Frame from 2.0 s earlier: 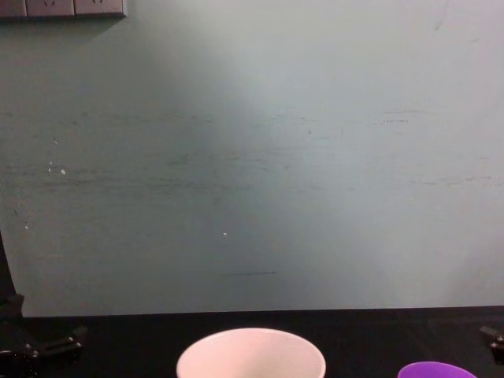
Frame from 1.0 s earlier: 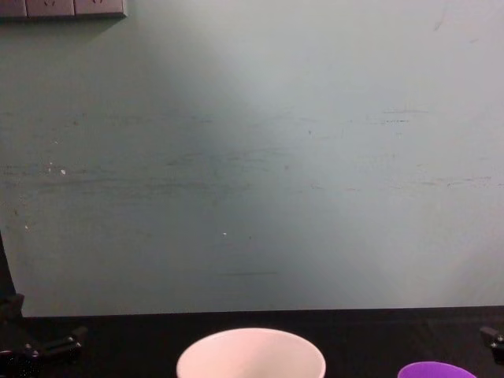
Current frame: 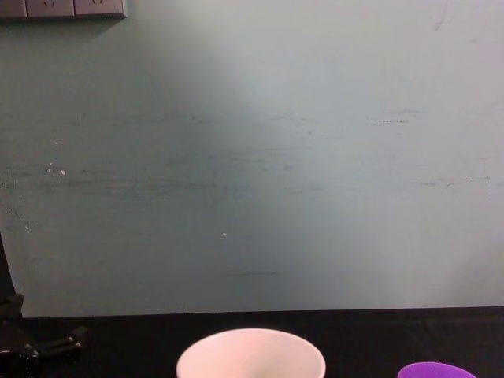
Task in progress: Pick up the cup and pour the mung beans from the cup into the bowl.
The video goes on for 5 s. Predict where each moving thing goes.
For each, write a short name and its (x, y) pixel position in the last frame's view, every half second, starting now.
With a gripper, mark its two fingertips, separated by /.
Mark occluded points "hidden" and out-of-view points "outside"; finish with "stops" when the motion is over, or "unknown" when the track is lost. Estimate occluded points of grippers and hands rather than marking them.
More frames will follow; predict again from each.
purple plastic cup: (436, 374) (436, 374) (436, 374) (436, 374) (436, 374) (438, 368) (434, 317) (434, 300) stops
robot's right gripper: outside outside outside outside outside outside/(431, 372) (389, 308)/(425, 288) (391, 289)/(427, 271) stops

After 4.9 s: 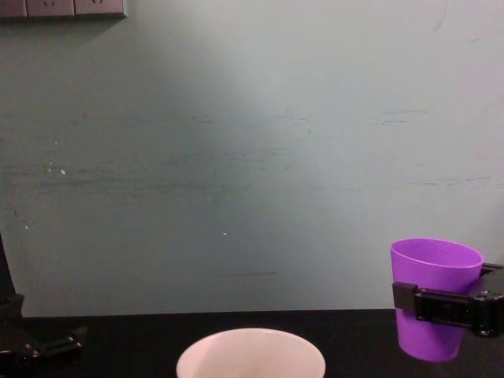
purple plastic cup: (434, 298) (434, 298) (434, 298) (434, 298) (433, 298) (432, 299) (431, 299) (389, 280) (342, 281) (303, 291) (288, 300)
robot's right gripper: (390, 290)/(426, 271) (390, 290)/(426, 271) (390, 290)/(426, 271) (390, 290)/(426, 271) (390, 290)/(426, 271) (390, 290)/(426, 271) (388, 292)/(423, 271) (356, 290)/(386, 250) (308, 307)/(323, 252) (294, 327)/(295, 269) (287, 333)/(280, 274)

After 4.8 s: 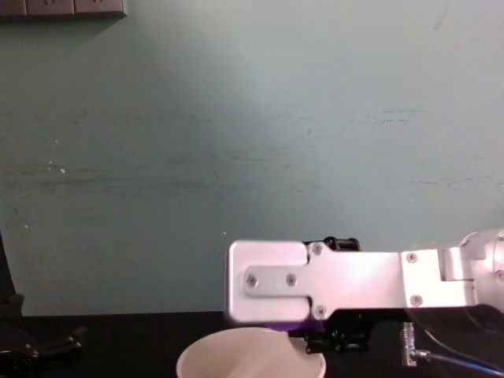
purple plastic cup: (291, 298) (283, 303) (275, 307) (270, 308) (268, 305) (267, 299) (267, 292) (287, 281) (330, 271) (373, 285) (395, 332)
mung beans: hidden hidden (267, 330) (263, 332) (257, 338) (254, 343) hidden hidden hidden hidden hidden
robot's right gripper: (291, 330)/(287, 272) (278, 336)/(266, 278) (275, 339)/(256, 285) (273, 335)/(250, 283) (272, 336)/(247, 286) (272, 330)/(241, 285) (275, 320)/(237, 282) (280, 312)/(268, 254) (299, 296)/(314, 241) (346, 288)/(378, 260) (364, 336)/(397, 320)

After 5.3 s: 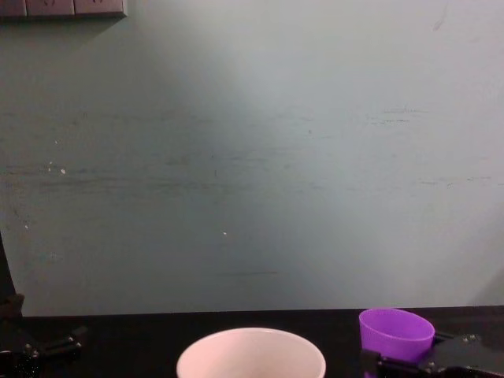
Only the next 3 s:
purple plastic cup: (395, 353) (398, 361) (398, 365) stops
robot's right gripper: (362, 357)/(394, 338) (365, 369)/(397, 348) (365, 360)/(408, 334) (394, 249)/(440, 233) (458, 279)/outside (462, 311)/outside (460, 311)/outside

